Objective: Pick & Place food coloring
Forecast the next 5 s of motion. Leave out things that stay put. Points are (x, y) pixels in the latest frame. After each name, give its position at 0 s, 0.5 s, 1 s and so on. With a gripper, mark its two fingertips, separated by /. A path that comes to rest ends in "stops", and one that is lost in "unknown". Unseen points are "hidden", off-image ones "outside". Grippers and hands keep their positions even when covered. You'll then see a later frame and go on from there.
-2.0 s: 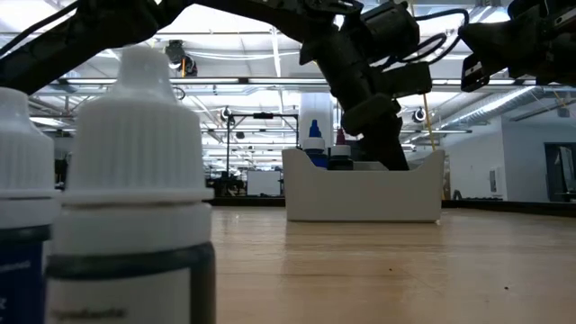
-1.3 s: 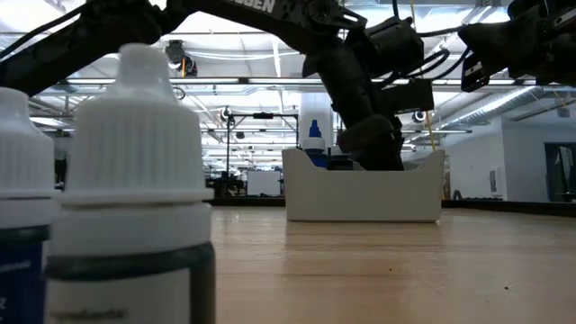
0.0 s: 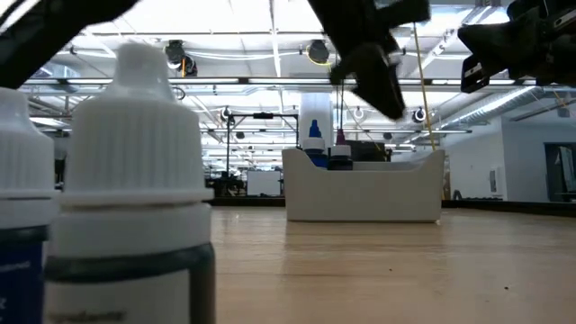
robot's left gripper: (408, 118)/(405, 125) outside outside (153, 19)/(152, 18) (156, 45)/(156, 45) (158, 63)/(158, 63) (157, 82)/(156, 82) (161, 91)/(160, 90) (157, 96)/(157, 95) (158, 97)/(156, 95) (160, 86)/(158, 84)
robot's right gripper: (460, 31)/(460, 31) (457, 43)/(457, 43) (458, 44)/(458, 44) (457, 44)/(457, 44) (457, 46)/(457, 46) (457, 46)/(457, 46) (456, 57)/(456, 57) (450, 85)/(450, 85) (443, 33)/(443, 33) outside outside

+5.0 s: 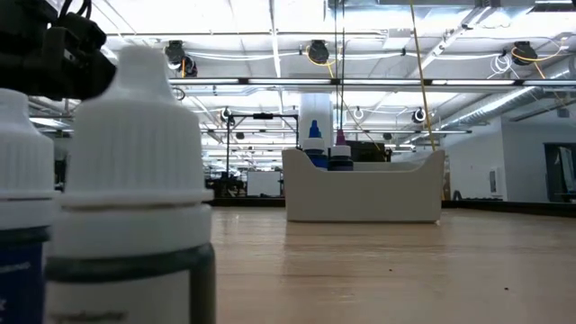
white-capped dark food coloring bottle: (132, 216) (132, 216) (132, 216) (132, 216) (132, 216) (132, 216) (132, 215) (130, 213) (169, 190) (267, 134) (366, 78)
robot's right gripper: outside outside outside/(224, 14) outside/(199, 95) (153, 43)/(191, 146) (115, 78)/(168, 165) (117, 109)/(162, 171) (116, 111)/(150, 158) (156, 115)/(163, 129) outside outside

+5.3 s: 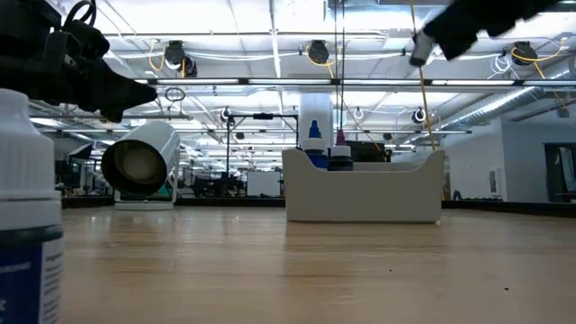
white-capped dark food coloring bottle: (425, 44) (437, 66) (435, 87) (404, 103) (380, 126) (379, 151) (381, 161) (379, 157) (382, 152) (367, 165) hidden
robot's right gripper: (418, 26)/(415, 30) (436, 46)/(433, 49) (434, 72)/(432, 75) (409, 48)/(408, 51) (368, 116)/(369, 117) (372, 136)/(373, 137) (376, 146)/(377, 147) (371, 139)/(373, 140) (376, 141)/(379, 142) (364, 149)/(367, 149) (371, 162)/(374, 161)

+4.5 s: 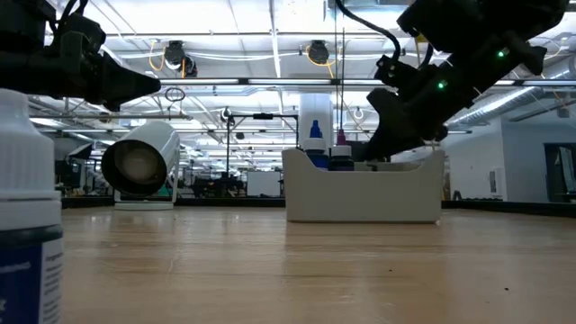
robot's left gripper: (163, 85)/(162, 83) (163, 85)/(162, 83) (163, 85)/(162, 83) (163, 85)/(162, 83) (163, 86)/(162, 84) (163, 86)/(162, 85) (163, 86)/(162, 85) (159, 60)/(158, 59) outside (174, 14)/(173, 13) outside
robot's right gripper: (364, 149)/(367, 149) (371, 162)/(374, 161) (368, 166)/(375, 165) (361, 111)/(365, 112) (420, 23)/(420, 23) (450, 39)/(450, 39) (453, 64)/(453, 64) (452, 67)/(452, 67) (452, 64)/(452, 64) stops

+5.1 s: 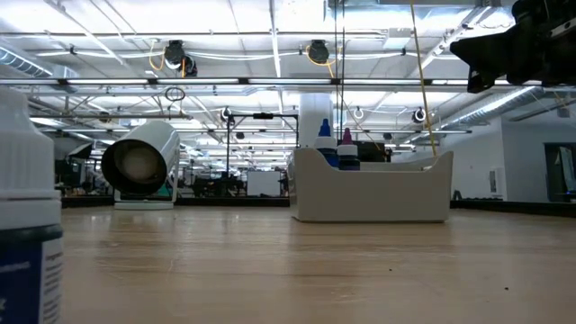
small dark red food coloring bottle: hidden hidden hidden hidden hidden hidden hidden hidden hidden (187, 5) (187, 17)
robot's left gripper: outside (101, 36)/outside (29, 155)/outside outside outside outside outside outside outside outside (192, 27)/(185, 20)
robot's right gripper: (452, 60)/(452, 60) (452, 61)/(452, 61) (452, 62)/(452, 62) (452, 62)/(452, 62) (452, 62)/(452, 62) (452, 62)/(452, 62) (452, 62)/(452, 62) (452, 65)/(452, 65) (452, 69)/(452, 69) stops

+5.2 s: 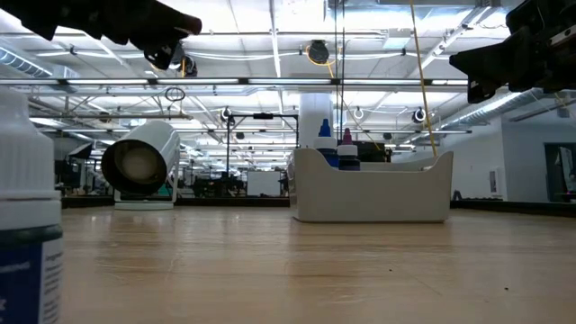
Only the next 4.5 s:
small dark red food coloring bottle: (187, 23) (278, 42) (383, 81) (400, 130) (398, 150) (398, 152) (401, 149) (399, 139) (395, 140) (392, 142)
robot's left gripper: (192, 26)/(185, 19) (275, 47)/(275, 41) (380, 78)/(384, 76) (400, 129)/(404, 129) (397, 153)/(400, 154) (395, 152)/(399, 153) (402, 146)/(405, 148) (397, 137)/(400, 137) (395, 138)/(398, 139) (393, 141)/(395, 142)
robot's right gripper: (452, 73)/(452, 73) (452, 73)/(452, 73) (452, 76)/(452, 76) (452, 77)/(452, 77) (449, 82)/(449, 82) (446, 133)/(446, 133) (459, 179)/(459, 179) (445, 182)/(445, 182) (430, 176)/(430, 176) (422, 171)/(422, 171)

